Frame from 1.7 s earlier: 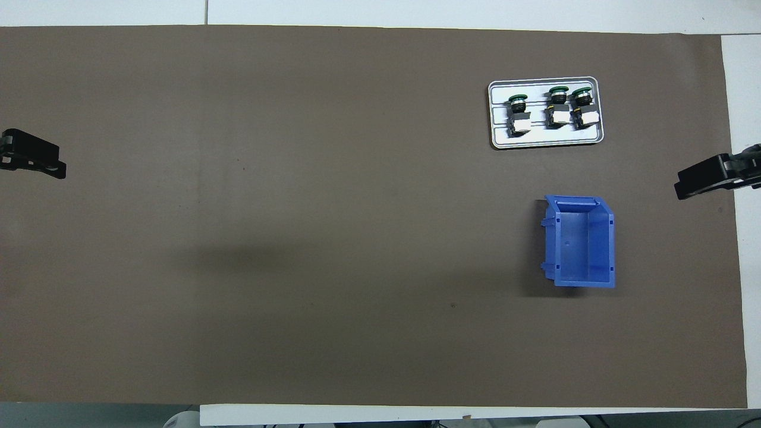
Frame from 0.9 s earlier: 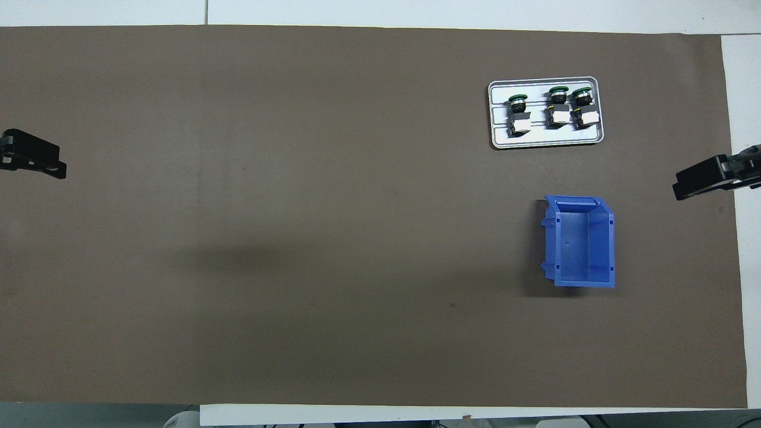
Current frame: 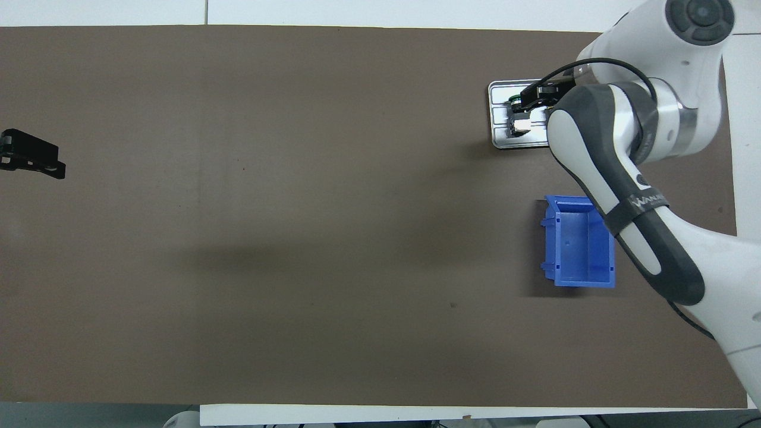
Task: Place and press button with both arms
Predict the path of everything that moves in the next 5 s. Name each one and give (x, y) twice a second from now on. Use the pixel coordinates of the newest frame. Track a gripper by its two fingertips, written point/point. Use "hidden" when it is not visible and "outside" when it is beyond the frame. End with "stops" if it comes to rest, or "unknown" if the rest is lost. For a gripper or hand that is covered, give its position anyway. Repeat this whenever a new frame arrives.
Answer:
robot's right gripper: (580, 102)/(533, 106) (558, 107)/(517, 110) (541, 108)/(504, 111) (538, 122)/(506, 125) (539, 120)/(521, 121) (474, 143)/(455, 139) (417, 186)/(401, 175) (380, 202)/(373, 184) (371, 209)/(368, 192) (369, 218)/(367, 200) (368, 210)/(367, 169)

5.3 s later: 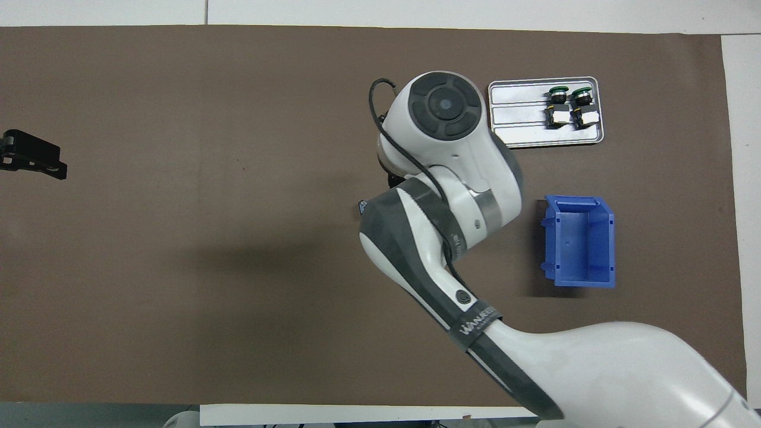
robot's left gripper: (56, 171)/outside (60, 167)/outside (130, 165)/(68, 188) (210, 173)/(159, 206) (268, 167)/(234, 210) (323, 171)/(304, 216) (358, 179)/(349, 222) (374, 185)/(374, 227) (381, 185)/(383, 225) (380, 189)/(383, 222) (381, 194)/(383, 214)
robot's right gripper: (394, 191)/(390, 143) (526, 170)/(504, 117) (687, 186)/(634, 143) (747, 188)/(678, 173) (744, 188)/(674, 180) (738, 196)/(671, 191) stops

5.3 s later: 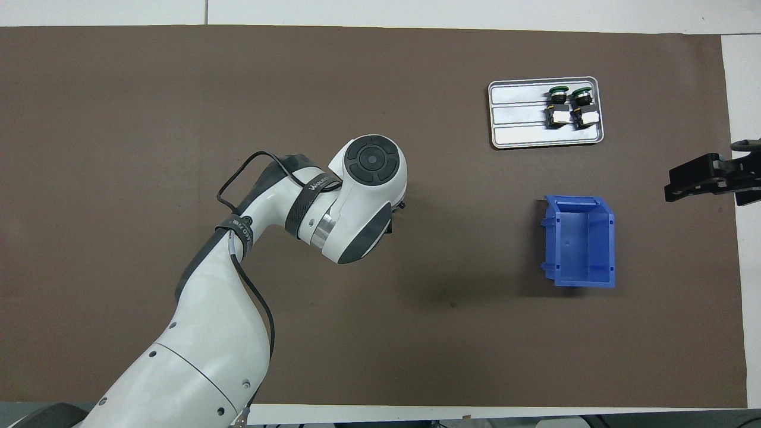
green-capped push button: hidden hidden (352, 187) (355, 187) (359, 187) (356, 189) (352, 197) (348, 204) stops
robot's left gripper: (382, 194)/(384, 213) (384, 195)/(385, 209) (369, 179)/(371, 194) (352, 180)/(353, 195) (360, 178)/(360, 193) (355, 181)/(356, 197) (352, 187)/(354, 203) (347, 193)/(349, 208) (350, 194)/(351, 210) stops

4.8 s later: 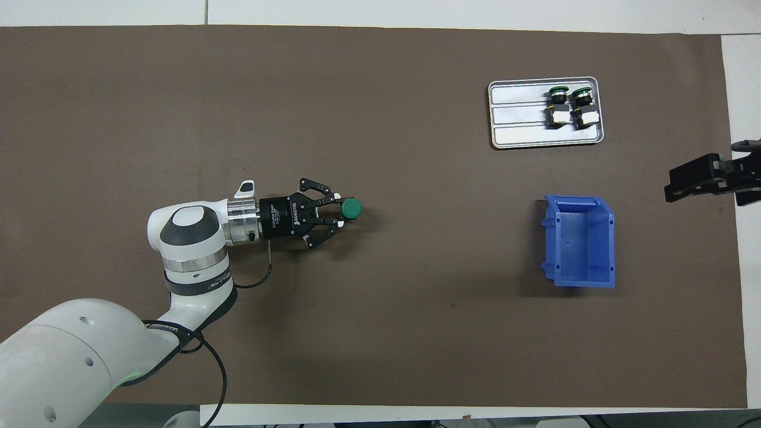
robot's left gripper: (351, 198)/(353, 213) (350, 199)/(352, 214) (350, 199)/(352, 214) (352, 201)/(354, 216) (352, 201)/(354, 217) (349, 197)/(352, 218) (347, 190)/(352, 223) (350, 191)/(355, 229) (346, 191)/(350, 232) (327, 188)/(329, 232) (320, 186)/(316, 232)

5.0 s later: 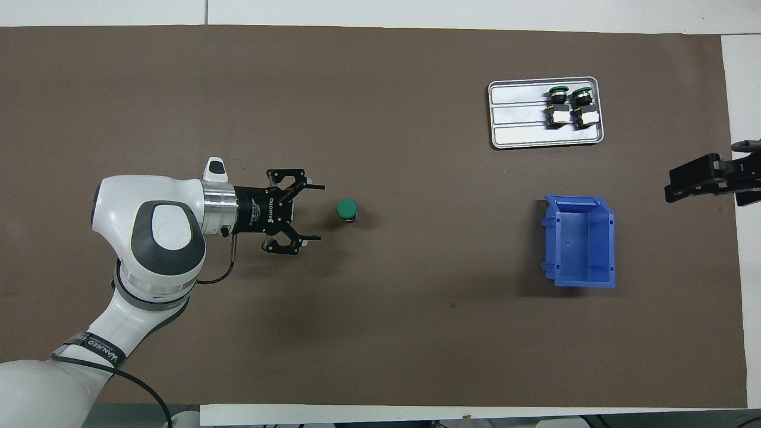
robot's left gripper: (319, 186)/(316, 232) (323, 191)/(308, 234) (323, 179)/(299, 214) (336, 177)/(324, 187) (339, 189)/(337, 190) (343, 199)/(341, 200) (342, 200)/(340, 201) (344, 202)/(342, 203) (342, 195)/(337, 198) (301, 160)/(271, 180) (210, 139)/(166, 166)
robot's right gripper: (739, 198)/(671, 195) (739, 198)/(671, 195) (739, 198)/(671, 195) (739, 198)/(671, 195) (739, 198)/(671, 195) (739, 198)/(671, 195) (739, 198)/(671, 195) (739, 198)/(671, 195) (739, 198)/(671, 195) (735, 198)/(668, 195) (631, 175)/(566, 179)

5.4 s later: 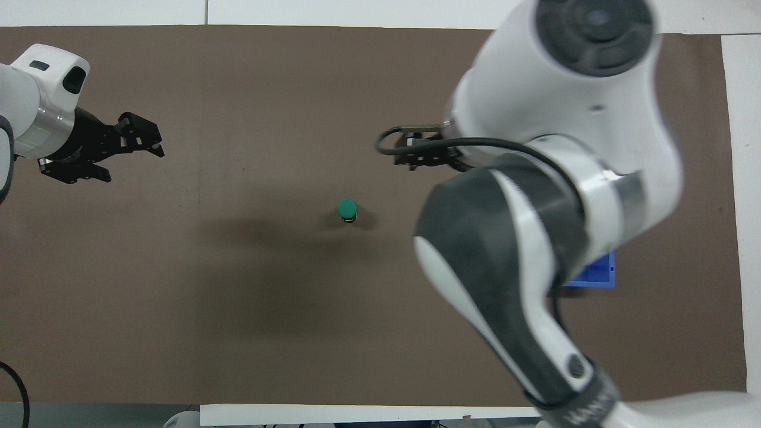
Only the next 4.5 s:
green-capped push button: (347, 210) hidden hidden hidden hidden hidden hidden hidden hidden (570, 238)
robot's left gripper: (150, 155)/(99, 177) (106, 183)/(44, 199) (65, 192)/outside (41, 194)/outside (52, 190)/outside (60, 191)/outside stops
robot's right gripper: (447, 168)/(389, 165) (363, 185)/(317, 185) (368, 205)/(328, 205) (359, 212)/(343, 212) (443, 171)/(425, 172) (611, 205)/(593, 208) (609, 230)/(592, 232) (596, 232)/(580, 234) (591, 232)/(575, 234) (591, 232)/(569, 235)

